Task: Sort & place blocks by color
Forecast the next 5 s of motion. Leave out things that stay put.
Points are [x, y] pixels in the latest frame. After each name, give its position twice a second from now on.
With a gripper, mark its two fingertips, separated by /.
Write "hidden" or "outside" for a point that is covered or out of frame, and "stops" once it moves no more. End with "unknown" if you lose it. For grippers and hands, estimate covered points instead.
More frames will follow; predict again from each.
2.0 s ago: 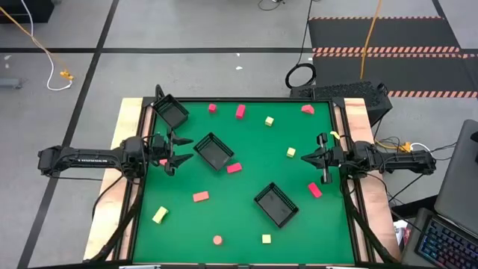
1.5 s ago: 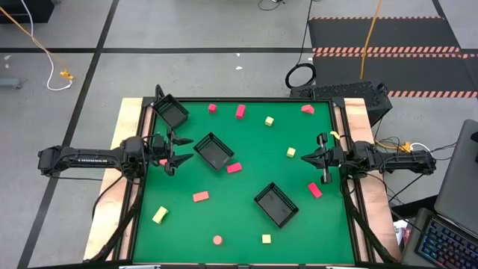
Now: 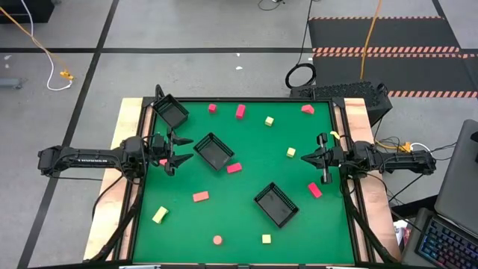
robot's left gripper: [194, 142]/[194, 155] [194, 142]/[194, 155] [194, 142]/[194, 155] [195, 143]/[195, 156] [194, 141]/[195, 154] [192, 132]/[195, 143] [191, 112]/[197, 123] [199, 120]/[205, 131] [201, 122]/[207, 133] [204, 123]/[210, 134] [205, 124]/[211, 135]
robot's right gripper: [301, 159]/[301, 159] [301, 159]/[301, 159] [303, 157]/[303, 157] [303, 156]/[303, 156] [301, 148]/[302, 144] [300, 147]/[305, 132] [287, 143]/[294, 127] [289, 151]/[295, 136] [289, 159]/[294, 145] stops

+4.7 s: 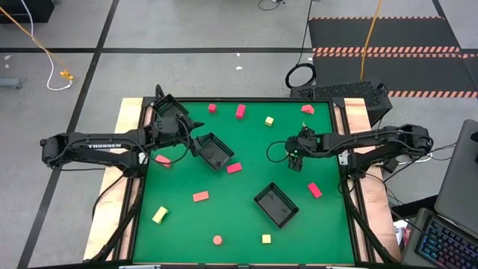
yellow cube: hidden hidden [290, 154] [288, 154] [283, 170] [278, 190] [274, 195] [269, 197] stops
robot's right gripper: [288, 154]/[293, 141] [287, 155]/[292, 143] [287, 156]/[290, 148] [286, 155]/[287, 150] [280, 175]/[279, 170] [277, 195]/[275, 189] [274, 196]/[273, 189] [273, 194]/[271, 183] [266, 163]/[268, 152] [245, 165]/[243, 154] [241, 174]/[238, 164]

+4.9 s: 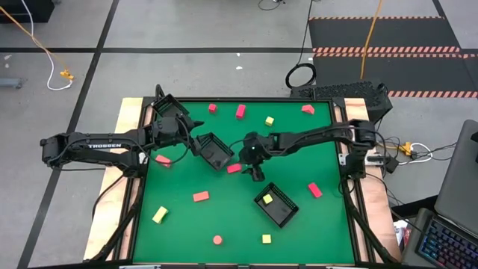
pink rectangular block: [234, 168] [234, 168] [234, 168] [234, 169] [235, 170] [230, 163] [225, 157] [221, 156] [219, 159] stops
robot's left gripper: [204, 123]/[211, 134] [204, 123]/[211, 134] [204, 123]/[211, 134] [204, 123]/[211, 134] [204, 123]/[210, 134] [204, 123]/[210, 134] [205, 122]/[211, 133] [205, 122]/[211, 133] [204, 123]/[211, 134] [202, 134]/[209, 143] [191, 140]/[199, 148]
robot's right gripper: [241, 173]/[239, 163] [237, 174]/[235, 164] [237, 173]/[236, 164] [236, 173]/[235, 164] [237, 173]/[236, 166] [234, 174]/[232, 168] [227, 159]/[226, 153] [224, 158]/[223, 150] [222, 154]/[222, 144] [228, 146]/[229, 136] [240, 137]/[241, 127]

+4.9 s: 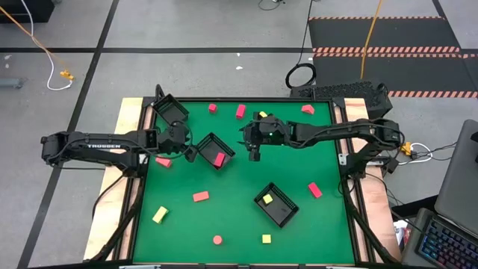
robot's left gripper: [191, 140]/[199, 147] [180, 134]/[188, 145] [156, 149]/[160, 162] [159, 154]/[158, 167] [166, 153]/[165, 166] [162, 153]/[171, 163] [161, 162]/[170, 170] [167, 160]/[177, 169] [178, 150]/[185, 160] [181, 142]/[184, 154] [183, 143]/[177, 155]
robot's right gripper: [237, 140]/[239, 130] [249, 132]/[251, 122] [257, 128]/[260, 117] stops

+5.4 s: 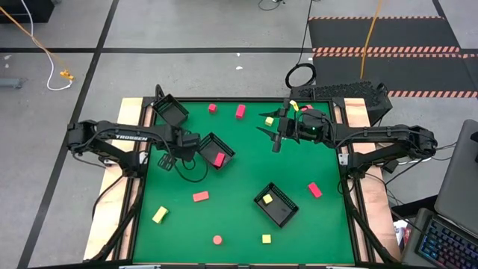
robot's left gripper: [181, 145]/[175, 156] [184, 147]/[178, 158] [180, 149]/[177, 154] [176, 134]/[174, 140] [162, 113]/[164, 118] [165, 105]/[169, 109] [162, 103]/[174, 114] [167, 115]/[178, 128] [189, 112]/[200, 125] [201, 125]/[208, 137] [200, 124]/[207, 138]
robot's right gripper: [256, 126]/[259, 114] [256, 126]/[259, 114] [256, 126]/[259, 114] [257, 125]/[259, 114] [257, 125]/[260, 114] [257, 125]/[259, 114] [257, 125]/[260, 114] [260, 119]/[264, 108] [268, 110]/[273, 101] [285, 101]/[292, 94] [270, 115]/[275, 108]

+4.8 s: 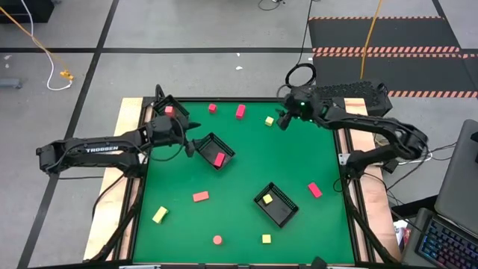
yellow cube: [269, 121] [269, 121] [269, 122] [269, 124] [270, 131] [272, 157] [274, 184] [277, 194] [275, 202] stops
robot's left gripper: [201, 125]/[208, 139] [201, 126]/[207, 141] [201, 128]/[207, 143] [201, 130]/[207, 144] [201, 130]/[207, 144] [200, 128]/[206, 142] [200, 129]/[207, 141] [200, 131]/[207, 144] [204, 150]/[206, 166] [199, 170]/[201, 188] [197, 184]/[200, 202]
robot's right gripper: [274, 109]/[280, 102] [267, 120]/[272, 112] [265, 127]/[271, 117] [263, 128]/[268, 120] [268, 131]/[270, 127] [269, 166]/[269, 160] [273, 191]/[272, 185] [278, 196]/[277, 190] [273, 200]/[272, 187] [271, 198]/[270, 185] [270, 197]/[270, 183]

